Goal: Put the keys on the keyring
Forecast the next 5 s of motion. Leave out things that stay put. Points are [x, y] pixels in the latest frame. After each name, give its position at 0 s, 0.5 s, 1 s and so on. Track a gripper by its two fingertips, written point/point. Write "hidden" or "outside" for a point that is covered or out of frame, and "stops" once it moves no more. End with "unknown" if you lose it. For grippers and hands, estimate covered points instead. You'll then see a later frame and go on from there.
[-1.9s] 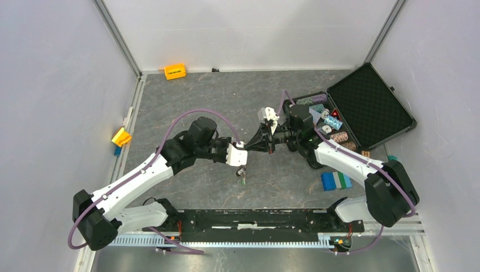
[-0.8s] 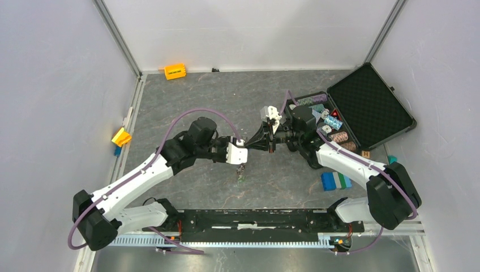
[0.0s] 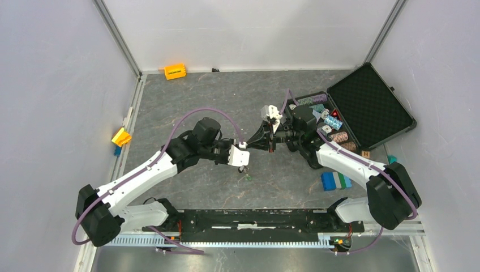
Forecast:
robot's left gripper: [241, 154]/[241, 155] [236, 153]/[236, 155] [228, 131]/[229, 143] [242, 143]/[242, 149] [243, 149]/[243, 153] [243, 152]/[243, 153] [243, 151]/[242, 155] [240, 148]/[239, 154] [242, 154]/[241, 156] stops
robot's right gripper: [244, 145]/[244, 145] [244, 146]/[244, 146] [245, 150]/[245, 150] [245, 154]/[245, 154] stops

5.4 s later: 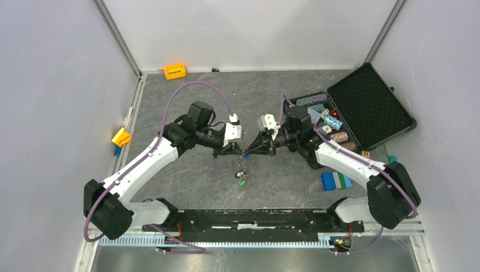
large metal keyring: [243, 165] [242, 165] [242, 162] [236, 162] [231, 161] [235, 162] [239, 163] stops
key with blue tag: [245, 156] [245, 156] [244, 152] [237, 152] [230, 152] hidden hidden [238, 156] stops
key with green tag: [241, 182] [240, 180] [239, 180] [235, 177] [232, 175] [237, 179] [240, 183] [241, 185] [241, 185] [239, 188] [238, 188]
key with black tag: [239, 174] [238, 174] [238, 173] [232, 169] [227, 165] [232, 166] [236, 168] [235, 170] stops
robot's left gripper: [242, 153]/[242, 153] [243, 151]/[243, 151] [240, 148]/[240, 148] [233, 146]/[233, 146] [232, 146]/[232, 146] [238, 151]/[238, 151] stops

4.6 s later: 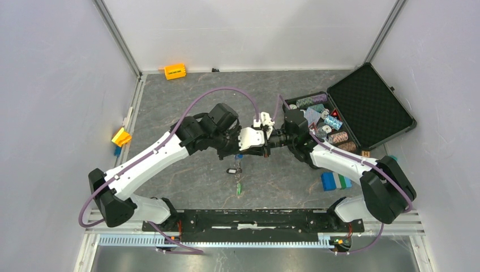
large metal keyring: [238, 166] [239, 167] [242, 167] [243, 164] [242, 161] [242, 160] [244, 160] stops
key with blue tag: [239, 156] [242, 156] [240, 158] hidden [248, 149] [248, 152] [243, 151] [244, 150] hidden [251, 150] hidden
key with green tag: [239, 189] [238, 188] [242, 189] [243, 184] [242, 181] [241, 180] [247, 179] [250, 176] [251, 174] [254, 177] [250, 180]
key with black tag: [232, 171] [233, 171] [236, 173] [237, 170] [239, 170] [239, 170] [240, 169] [243, 169] [246, 168] [249, 169] [248, 172]
robot's left gripper: [238, 153]/[238, 153] [239, 152]/[239, 152] [240, 151]/[241, 155] [237, 146]/[238, 153] [231, 144]/[232, 155] [240, 148]/[239, 158] [241, 154]/[241, 155] [242, 153]/[242, 153] [244, 152]/[244, 152] [245, 152]/[245, 152] [244, 148]/[244, 153]

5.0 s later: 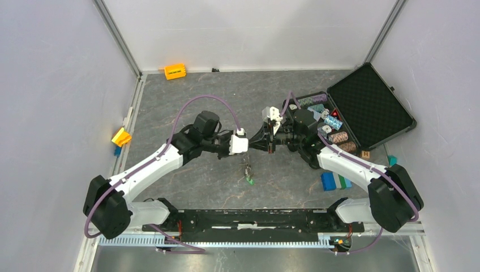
large metal keyring: [247, 159] [246, 160] [245, 161] [245, 161] [245, 161] [244, 160] [243, 159] [239, 161] [232, 167] [227, 170] [227, 170]
key with blue tag: hidden [253, 153] [251, 152] [251, 152] [251, 153] [249, 151] [247, 150] [237, 157] [228, 169] [223, 177] hidden
robot's left gripper: [244, 149]/[244, 153] [239, 143]/[239, 154] [243, 141]/[242, 147] [245, 145]/[244, 150] [245, 148]/[245, 149] [245, 149]/[245, 149] [242, 145]/[242, 145] [242, 146]/[242, 146] [240, 147]/[240, 147] [201, 135]/[208, 148] [178, 128]/[195, 142]
robot's right gripper: [244, 145]/[244, 145] [245, 146]/[245, 146] [245, 146]/[245, 146] [245, 146]/[245, 146] [245, 146]/[245, 146] [245, 146]/[245, 146] [246, 144]/[246, 144] [246, 145]/[246, 143] [248, 149]/[249, 142] [236, 169]/[234, 156] [223, 189]/[220, 174]

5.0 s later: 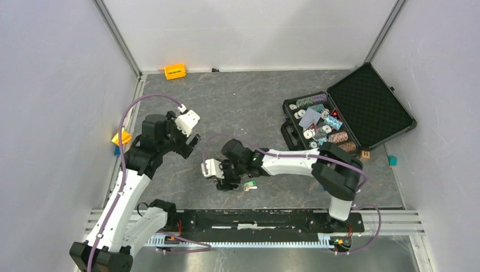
large metal keyring: [227, 170] [227, 171] [231, 164] [238, 160] [237, 159] [237, 160] [238, 160] [238, 160] [238, 161] [236, 161] [234, 158]
key with blue tag: hidden hidden hidden [237, 150] hidden hidden hidden hidden [225, 170] [224, 168] [227, 157]
key with black tag: hidden hidden hidden hidden hidden hidden [258, 159] [258, 158] [258, 158] [255, 158] [247, 161]
robot's left gripper: [178, 128]/[195, 142] [180, 124]/[196, 139] [184, 128]/[199, 142] [184, 127]/[200, 142] [166, 121]/[186, 129] [162, 120]/[183, 127] [162, 119]/[182, 125] [162, 119]/[182, 125] [162, 119]/[183, 125] [163, 119]/[183, 125] [176, 121]/[193, 130]
robot's right gripper: [223, 189]/[221, 174] [223, 186]/[221, 171] [238, 174]/[238, 165] [240, 177]/[238, 166] [223, 170]/[220, 160] [223, 168]/[219, 159] [223, 166]/[219, 160] [222, 165]/[220, 162] [220, 164]/[220, 164] [220, 162]/[220, 162] [221, 155]/[221, 155]

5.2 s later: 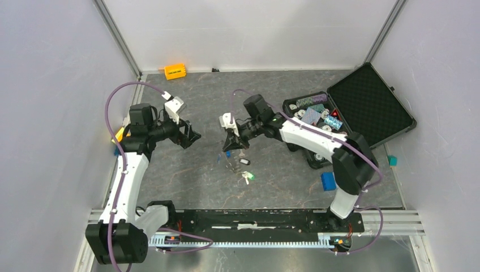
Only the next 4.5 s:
large metal keyring: [233, 157] [227, 152] [232, 152] [241, 153] [239, 158] [239, 157] [239, 157] [239, 157] stops
key with blue tag: [228, 153] [221, 146] [233, 142] [236, 142] [236, 152] [246, 151] [247, 151] [244, 151] [240, 155] [236, 158]
key with green tag: [248, 177] [220, 175] [228, 173] [245, 176] [241, 181] [239, 178] [241, 179] [245, 182] [245, 179] [245, 177]
key with black tag: [245, 162] [221, 166] [232, 162] [253, 162] [241, 172] [245, 170] [246, 170] [245, 170] [247, 169] [249, 168]
robot's left gripper: [187, 124]/[200, 135] [220, 133]/[224, 146] [233, 134]/[233, 143] [236, 135]/[236, 140] [235, 134]/[234, 146] [234, 138]/[234, 146] [234, 139]/[234, 145] [237, 143]/[236, 147] [241, 146]/[240, 148] [243, 152]/[243, 152]
robot's right gripper: [223, 149]/[223, 149] [233, 140]/[233, 140] [237, 137]/[237, 137] [237, 138]/[237, 138] [238, 141]/[238, 141] stops

